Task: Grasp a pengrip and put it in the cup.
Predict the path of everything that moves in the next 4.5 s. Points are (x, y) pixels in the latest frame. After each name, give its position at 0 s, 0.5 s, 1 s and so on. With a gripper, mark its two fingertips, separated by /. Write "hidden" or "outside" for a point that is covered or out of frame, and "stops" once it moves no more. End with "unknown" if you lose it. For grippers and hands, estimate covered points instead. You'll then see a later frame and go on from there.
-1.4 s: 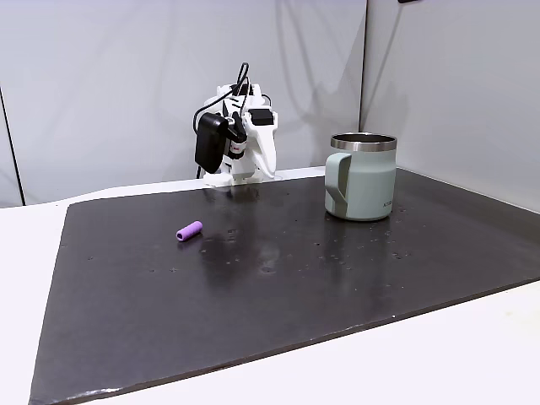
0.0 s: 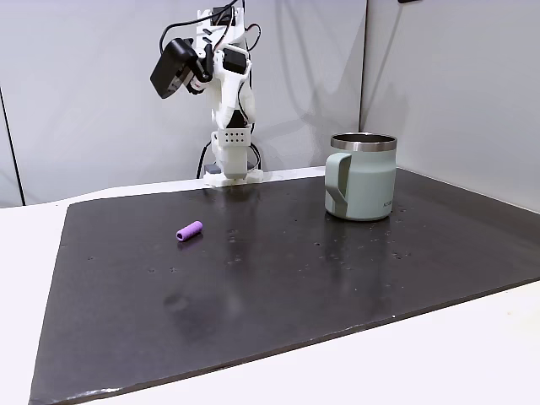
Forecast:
purple pen grip: (189, 231) (189, 231) (189, 231) (189, 231) (189, 231) (182, 225) (249, 165) (314, 117) (360, 115) hidden
white robot gripper: (219, 127)/(224, 128) (202, 134)/(209, 132) (170, 180)/(191, 181) (177, 218)/(198, 224) (179, 231)/(197, 237) (178, 224)/(188, 228) (245, 164)/(254, 167) (310, 116)/(319, 118) (360, 116)/(374, 115) (371, 117)/(404, 107)

